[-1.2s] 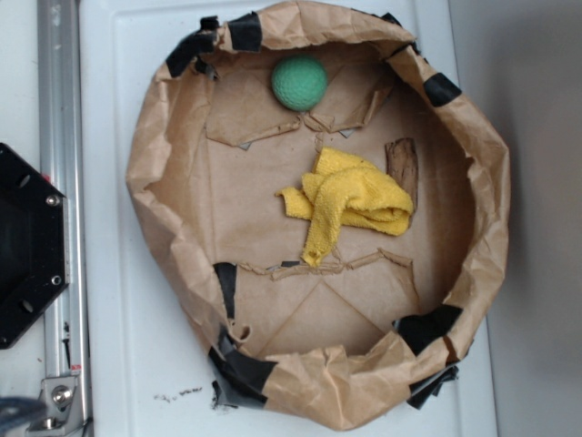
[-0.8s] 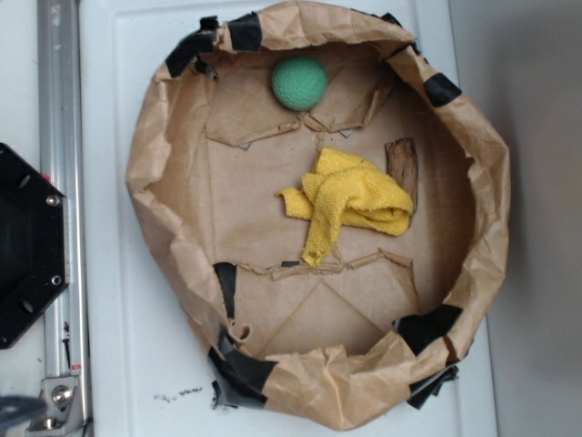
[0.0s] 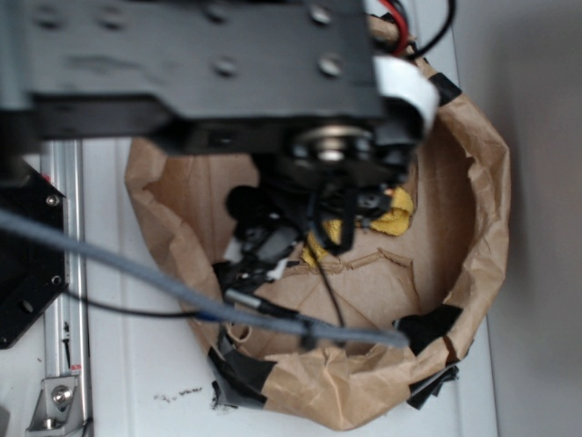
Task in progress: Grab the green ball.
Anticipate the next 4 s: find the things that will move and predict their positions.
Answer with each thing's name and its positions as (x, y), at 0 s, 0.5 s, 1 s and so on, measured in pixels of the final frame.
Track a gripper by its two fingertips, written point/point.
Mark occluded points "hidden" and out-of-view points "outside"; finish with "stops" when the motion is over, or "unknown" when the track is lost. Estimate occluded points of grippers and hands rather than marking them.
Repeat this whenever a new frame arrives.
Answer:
robot's right gripper: (303, 152)/(264, 248) (352, 157)/(292, 223) (329, 109)/(266, 164) (330, 48)/(270, 108) (340, 41)/(284, 103) (347, 59)/(300, 118) (329, 85)/(302, 131) (363, 145)/(341, 193) (333, 174)/(326, 226)

